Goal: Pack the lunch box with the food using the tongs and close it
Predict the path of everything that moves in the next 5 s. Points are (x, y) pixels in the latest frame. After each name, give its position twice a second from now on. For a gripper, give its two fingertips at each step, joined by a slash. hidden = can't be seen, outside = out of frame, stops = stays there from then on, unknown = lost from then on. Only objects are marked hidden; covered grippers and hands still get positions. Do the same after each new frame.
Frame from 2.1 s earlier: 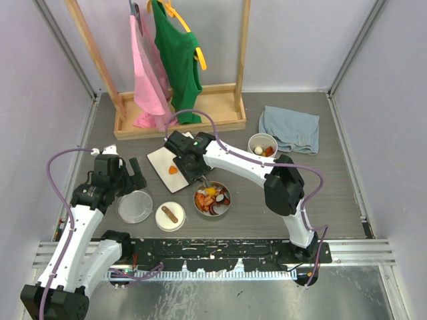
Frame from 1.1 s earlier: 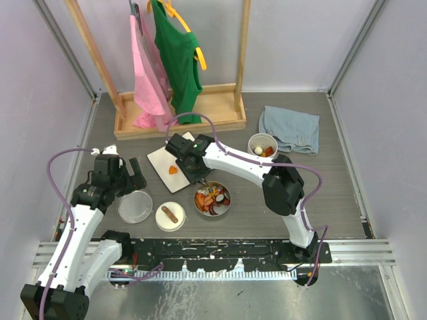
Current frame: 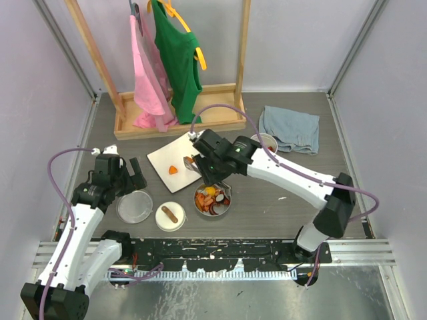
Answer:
metal tongs: (207, 175) (229, 194) (239, 203) (238, 202) (229, 191) (209, 185) (189, 178) (187, 178) (186, 178) (185, 179) (190, 177)
orange and brown food chunk: (189, 160) (210, 180) (217, 191) stops
robot's right gripper: (206, 183)/(214, 178) (229, 203)/(236, 198) (237, 211)/(244, 207) (235, 211)/(246, 205) (226, 198)/(238, 192) (208, 192)/(219, 187) (188, 186)/(198, 179) (186, 188)/(195, 181) (186, 189)/(194, 182) (186, 186)/(193, 181) (190, 185)/(197, 180)

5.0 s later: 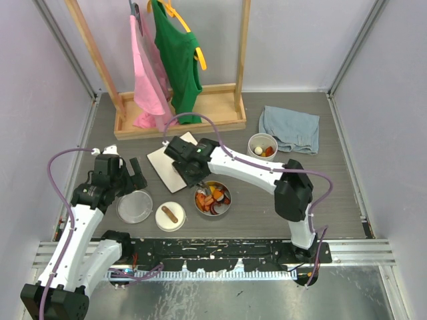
metal tongs: (190, 177) (206, 189) (222, 200) (226, 204) (227, 200) (245, 185) (265, 170) (285, 171) (296, 184) (286, 195) (285, 193)
robot's right gripper: (191, 185)/(198, 180) (205, 186)/(212, 182) (224, 204)/(231, 200) (223, 212)/(231, 208) (220, 212)/(231, 206) (236, 190)/(248, 186) (262, 174)/(275, 173) (279, 164)/(292, 166) (289, 184)/(301, 191) (281, 197)/(292, 205) (277, 194)/(291, 203)

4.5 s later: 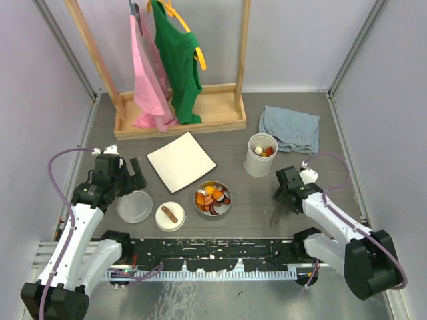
robot's left gripper: (122, 189)/(145, 181) (122, 189)/(145, 181) (122, 189)/(145, 181) (122, 189)/(145, 181) (123, 190)/(146, 181) (137, 191)/(158, 180) (121, 190)/(144, 179) (115, 191)/(138, 179) stops
robot's right gripper: (280, 199)/(292, 206) (276, 193)/(291, 203) (278, 193)/(295, 204) (280, 190)/(298, 203) (268, 169)/(282, 178) (222, 178)/(234, 176) (170, 211)/(183, 200) (165, 216)/(177, 204) (166, 216)/(174, 207) (168, 214)/(173, 209) (169, 210)/(171, 207)

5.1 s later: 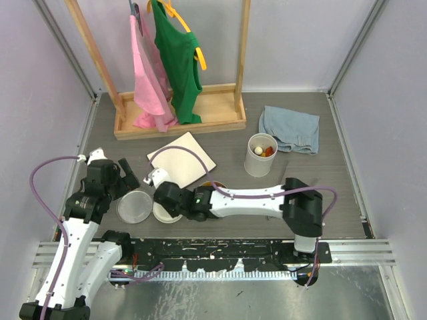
white lid with brown handle: (167, 209) (178, 186) (210, 167) (241, 149) (266, 142) (267, 142) (263, 145) stops
robot's left gripper: (113, 191)/(136, 179) (114, 191)/(137, 179) (133, 178)/(154, 168) (170, 168)/(191, 164) (203, 150)/(225, 148) (224, 138)/(245, 136) (231, 142)/(250, 138) (236, 144)/(254, 140) (239, 143)/(256, 140) (242, 146)/(258, 143) (244, 148)/(257, 146)
robot's right gripper: (167, 205)/(170, 202) (180, 182)/(183, 179) (212, 163)/(215, 161) (246, 144)/(250, 143) (267, 137)/(271, 136) (267, 136)/(271, 136) (262, 142)/(266, 141) (259, 142)/(268, 141) (263, 129)/(283, 128) (276, 141)/(286, 146) (270, 141)/(276, 145)

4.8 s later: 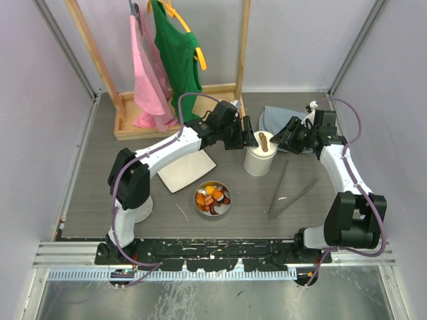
white lid with brown handle: (262, 144) (259, 145) (254, 147) stops
white cylindrical lunch container: (260, 155) (257, 156) (252, 158) stops
robot's left gripper: (244, 148)/(258, 145) (244, 148)/(256, 146) (240, 152)/(250, 150) (239, 153)/(249, 151) (237, 153)/(248, 151) (230, 144)/(243, 141) (235, 143)/(246, 140) (239, 143)/(245, 141) stops
robot's right gripper: (271, 141)/(278, 146) (269, 142)/(274, 146) (260, 146)/(268, 150) (259, 148)/(266, 153) (260, 147)/(266, 152) (257, 144)/(265, 149) stops

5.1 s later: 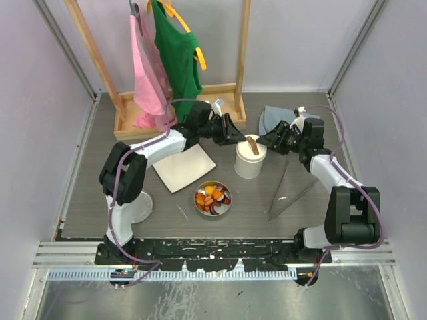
white lid with brown handle: (252, 147) (251, 149) (250, 150) (252, 151) (250, 155) (250, 156) (249, 156) (249, 155) (250, 155) hidden hidden
robot's left gripper: (240, 144)/(245, 142) (235, 148)/(245, 144) (237, 149)/(240, 148) (236, 151)/(242, 148) (229, 159)/(241, 155) (229, 163)/(241, 159) (234, 162)/(241, 159) (235, 161)/(241, 159) (227, 158)/(241, 155) (191, 155)/(209, 152) (135, 207)/(152, 189)
robot's right gripper: (257, 143)/(264, 147) (260, 146)/(269, 152) (260, 149)/(266, 154) (261, 150)/(268, 155) (270, 150)/(281, 156) (266, 156)/(275, 162) (255, 161)/(263, 168) (256, 162)/(261, 167) (264, 150)/(275, 154) (262, 149)/(271, 150) (224, 165)/(234, 161)

